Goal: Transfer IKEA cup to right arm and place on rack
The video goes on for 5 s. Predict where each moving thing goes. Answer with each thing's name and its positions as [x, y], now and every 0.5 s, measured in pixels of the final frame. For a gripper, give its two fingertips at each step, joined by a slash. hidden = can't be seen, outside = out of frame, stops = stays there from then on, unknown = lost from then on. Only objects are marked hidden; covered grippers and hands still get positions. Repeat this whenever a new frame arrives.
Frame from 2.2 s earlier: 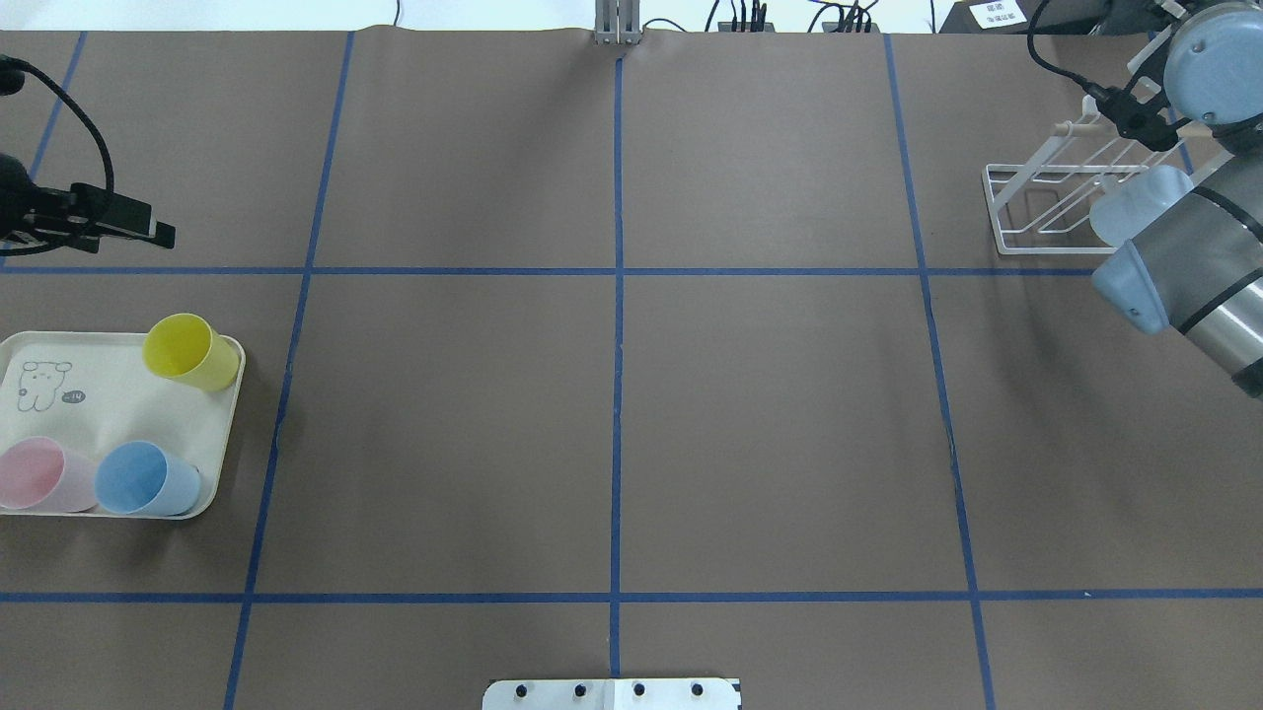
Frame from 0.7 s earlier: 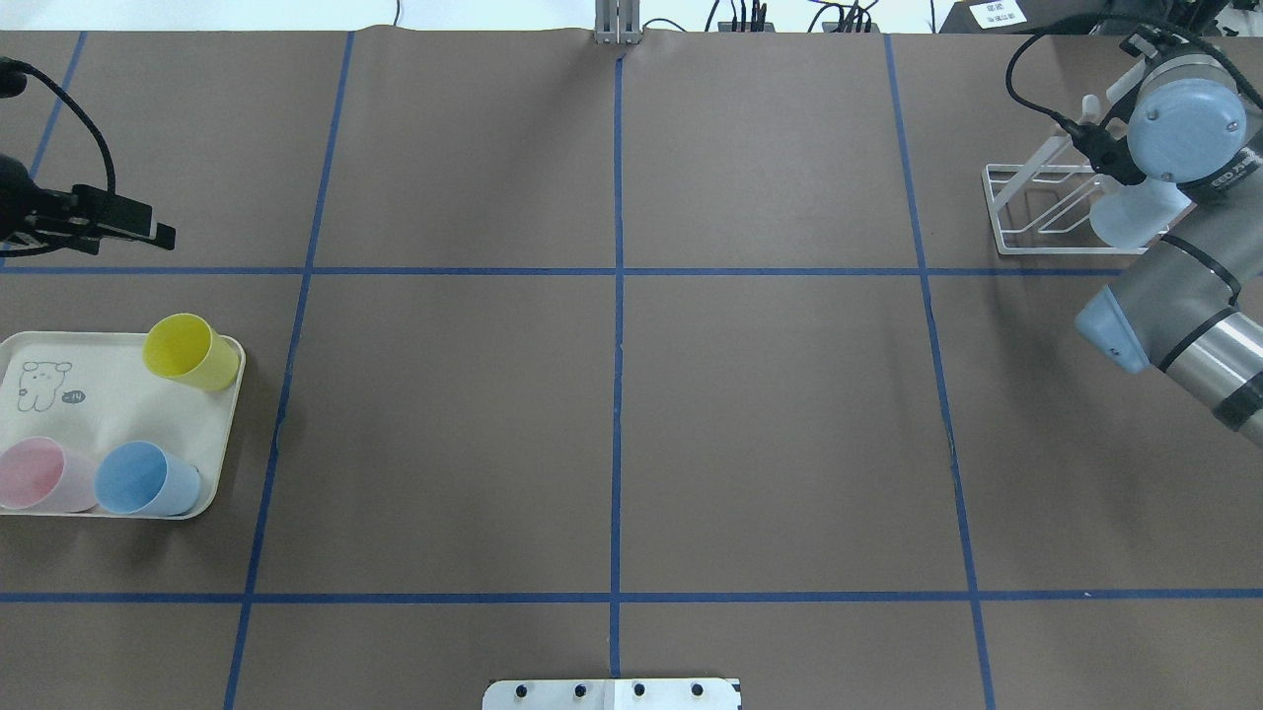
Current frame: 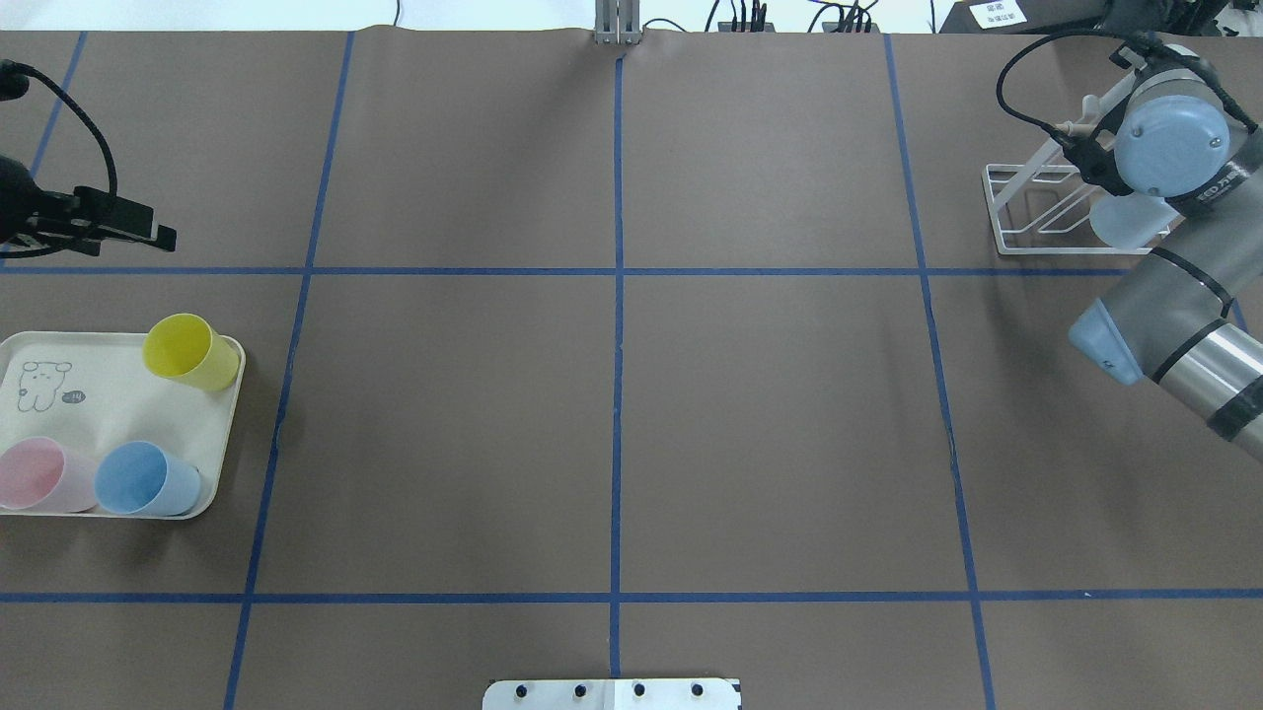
robot's left gripper: [99, 245]/[170, 242] [100, 245]/[171, 241] [100, 245]/[171, 241] [100, 245]/[171, 241] [101, 244]/[171, 241] [101, 243]/[172, 240] [72, 225]/[144, 228] outside/[70, 214] outside outside outside
robot's right gripper: [1195, 84]/[1151, 53] [1192, 87]/[1144, 54] [1198, 90]/[1136, 46] [1194, 72]/[1131, 27] [1215, 29]/outside [1207, 20]/outside [1141, 78]/outside [1090, 104]/[1134, 7] [971, 162]/[1040, 92] [866, 237]/[936, 185] [766, 292]/[840, 242]

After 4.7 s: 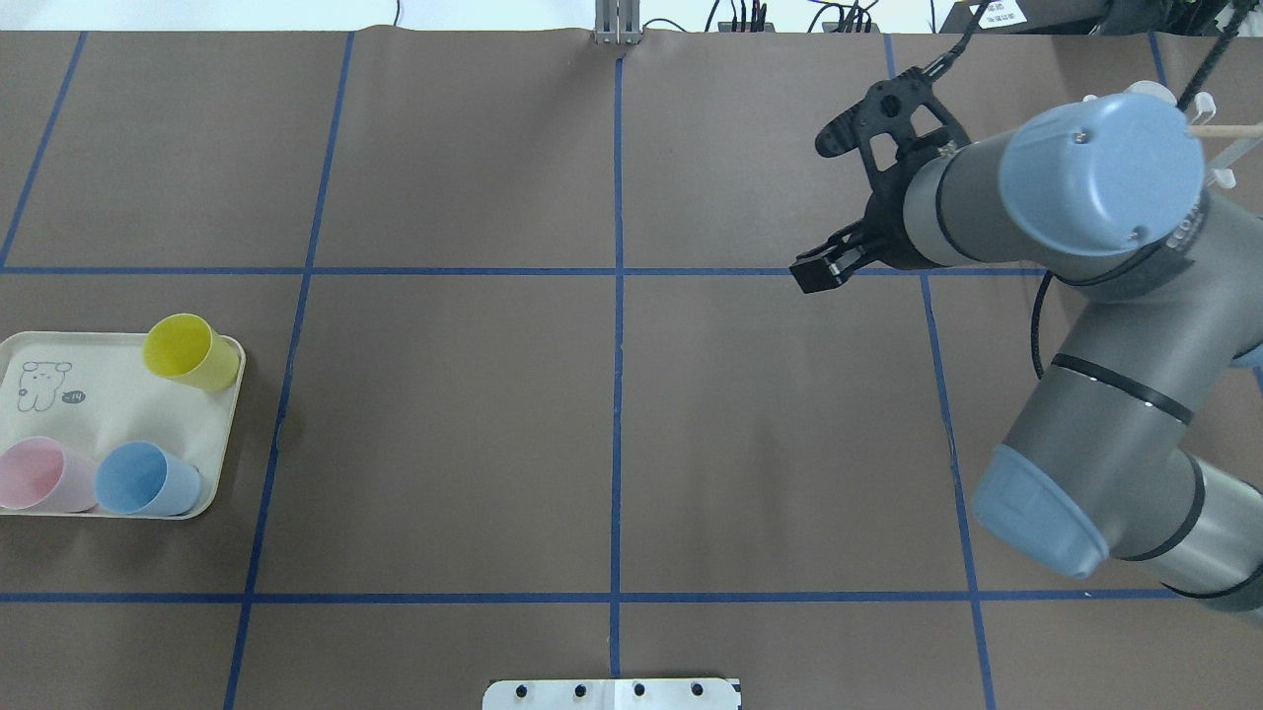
cream white cup: hidden hidden hidden hidden hidden hidden hidden hidden hidden [4, 312] [54, 215]
robot's right gripper: [812, 263]/[883, 213] [747, 318]/[820, 268] [733, 337]/[805, 286] [732, 338]/[803, 286] [732, 339]/[803, 287] [733, 341]/[803, 289] [734, 341]/[804, 290] [734, 340]/[804, 289] [732, 339]/[802, 287] [698, 320]/[767, 268] [642, 255]/[707, 204]

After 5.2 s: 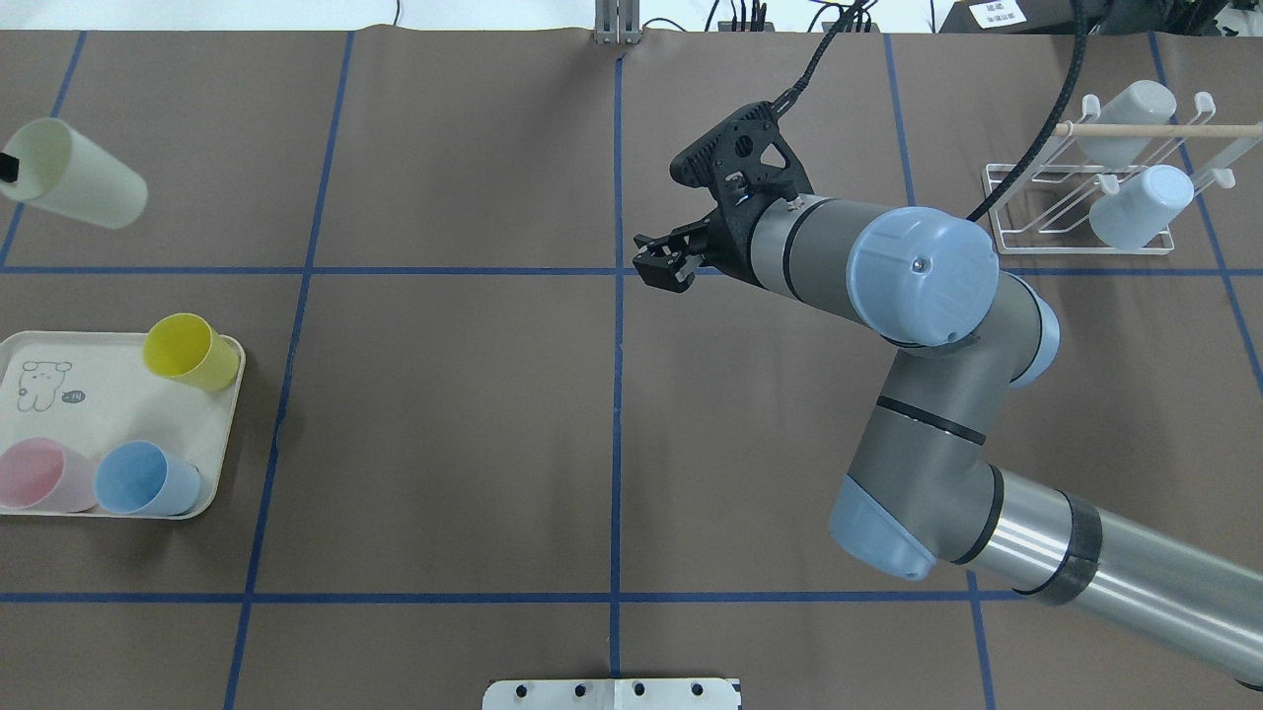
cream white cup: [75, 174] [259, 140] [385, 170] [466, 188] [496, 213] [499, 231] [507, 226] [521, 210] stops
robot's left gripper: [23, 163]/[24, 163] [187, 137]/[188, 136] [330, 176]/[331, 175] [413, 194]/[414, 193] [441, 215]/[442, 214] [449, 213]/[451, 212] [454, 211]/[456, 210] [464, 204]/[466, 203] stops
robot's right gripper: [644, 239]/[710, 188] [603, 219]/[665, 162] [559, 245]/[615, 178] [528, 267]/[581, 192] [513, 271]/[566, 192] [502, 287]/[554, 207] [496, 294]/[548, 212] [496, 296]/[548, 215] [493, 294]/[545, 211] [490, 287]/[544, 203] [491, 283]/[541, 204]

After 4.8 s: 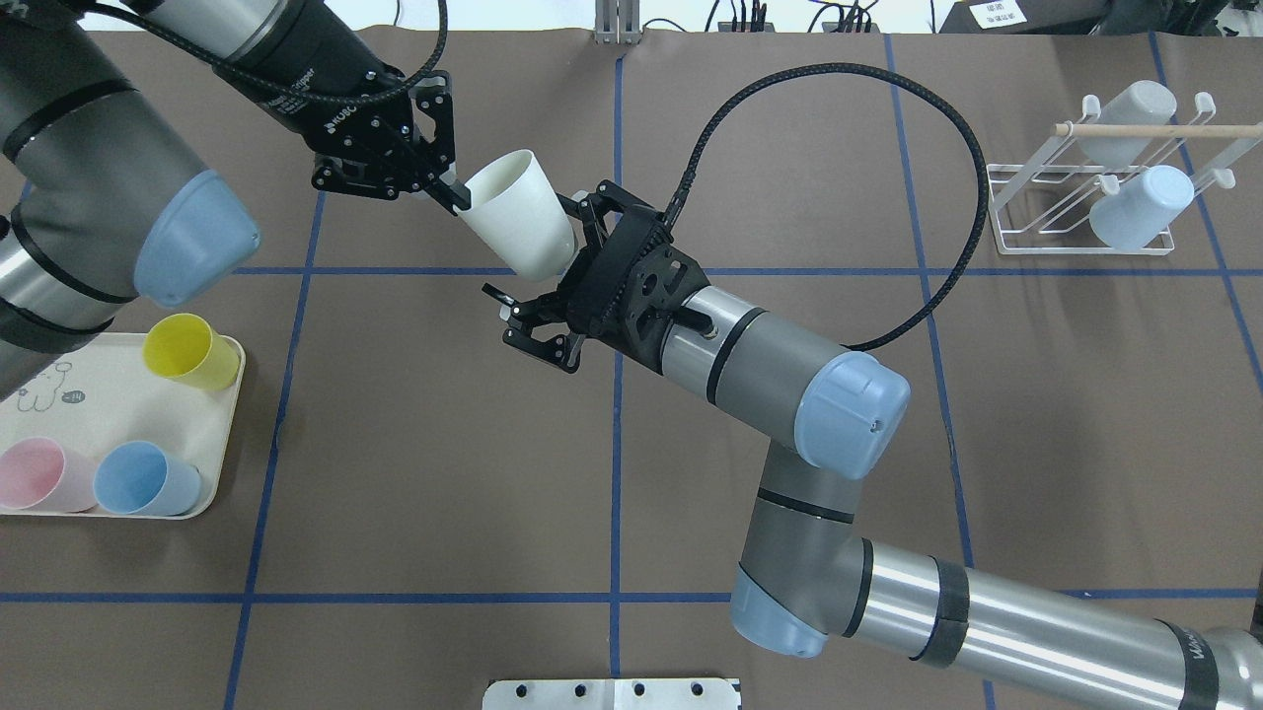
cream white cup: [517, 213] [513, 218] [513, 214] [536, 192] [639, 123] [810, 70] [1017, 45] [1163, 28] [1216, 24] [1246, 28] [1232, 46]
robot's left gripper: [463, 204]/[465, 204] [464, 205]/[466, 204] [461, 203]/[474, 195] [390, 172]/[471, 120] [291, 142]/[368, 110] [130, 151]/[206, 145] [87, 165]/[163, 164] [64, 176]/[138, 182] stops
robot's right gripper: [490, 287]/[544, 203] [491, 273]/[534, 207] [498, 264]/[541, 200] [519, 247]/[561, 186] [609, 176]/[649, 115] [839, 116]/[868, 49] [1108, 70]/outside outside outside outside outside/[1261, 8]

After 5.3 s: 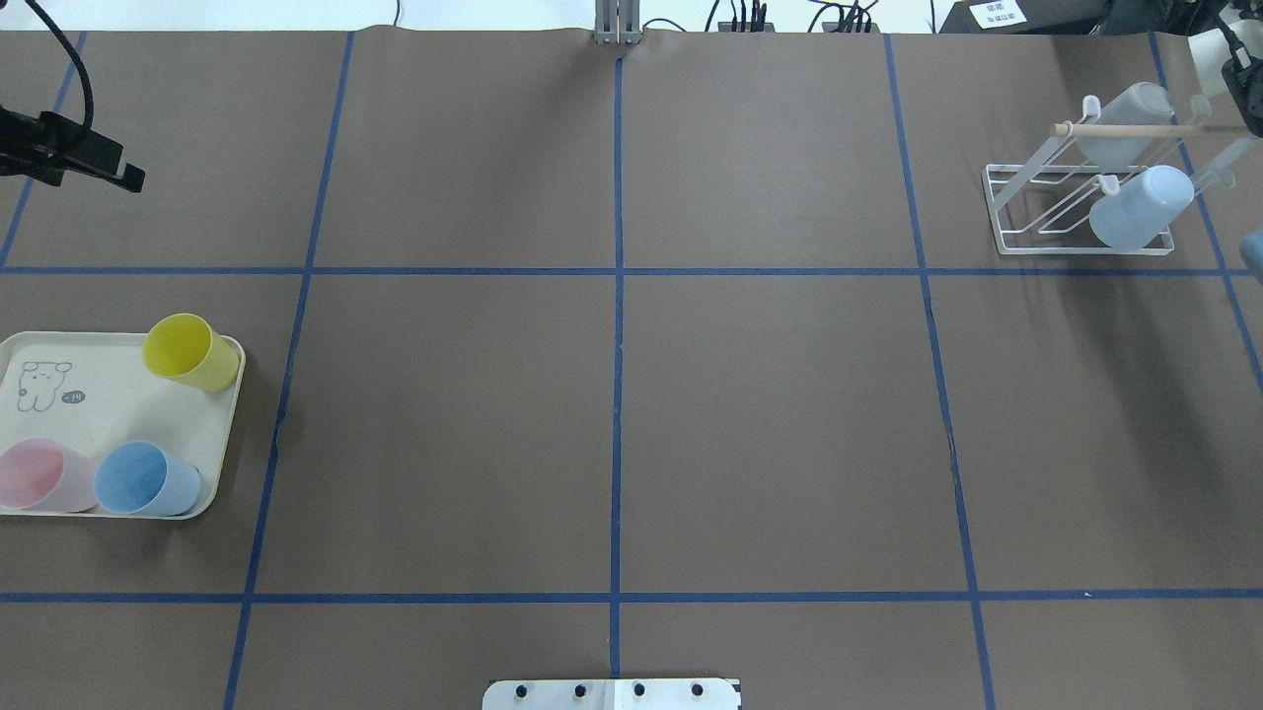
cream white cup: [1224, 57] [1216, 70] [1226, 65] [1225, 69] [1214, 79] [1212, 81] [1217, 84] [1224, 88] [1227, 92] [1216, 99] [1216, 99]
robot's right gripper: [1261, 67]/[1239, 20] [1259, 71]/[1233, 27] outside/[1248, 18] outside/[1249, 20] [1257, 75]/[1226, 36] [1256, 79]/[1224, 41] [1261, 78]/[1225, 43] stops

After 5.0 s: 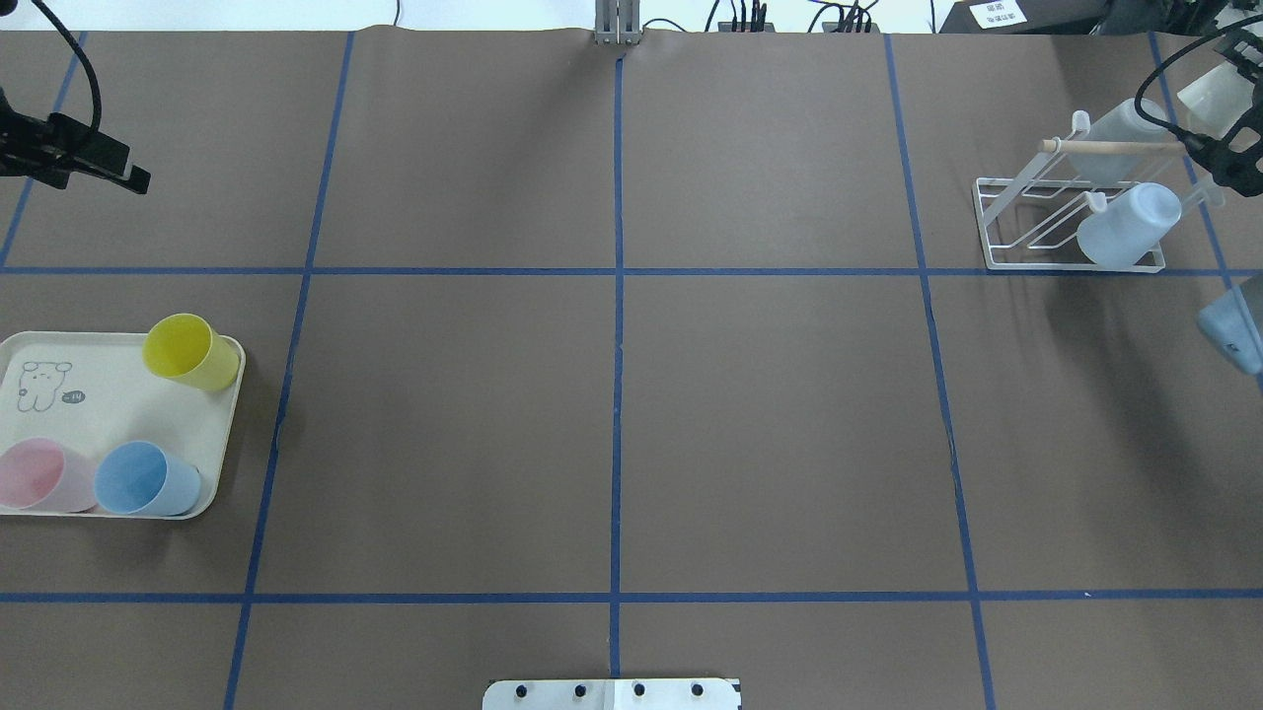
cream white cup: [1216, 99] [1212, 104] [1208, 109] [1202, 110] [1182, 117] [1182, 118] [1181, 127] [1181, 136] [1180, 144] hidden hidden
robot's left gripper: [67, 179]/[142, 184] [68, 179]/[142, 184] [68, 178]/[142, 184] [69, 178]/[143, 183] [69, 178]/[143, 183] [69, 178]/[143, 183] [64, 176]/[139, 182] outside/[68, 166] outside outside/[71, 287] [82, 333]/[156, 332]
robot's right gripper: outside/[1230, 50] outside/[1223, 57] outside/[1222, 61] outside/[1217, 61] outside/[1205, 53] outside/[1202, 41] outside [1222, 57]/outside [1100, 112]/[1158, 28] [954, 196]/[1010, 137] [888, 220]/[942, 164]

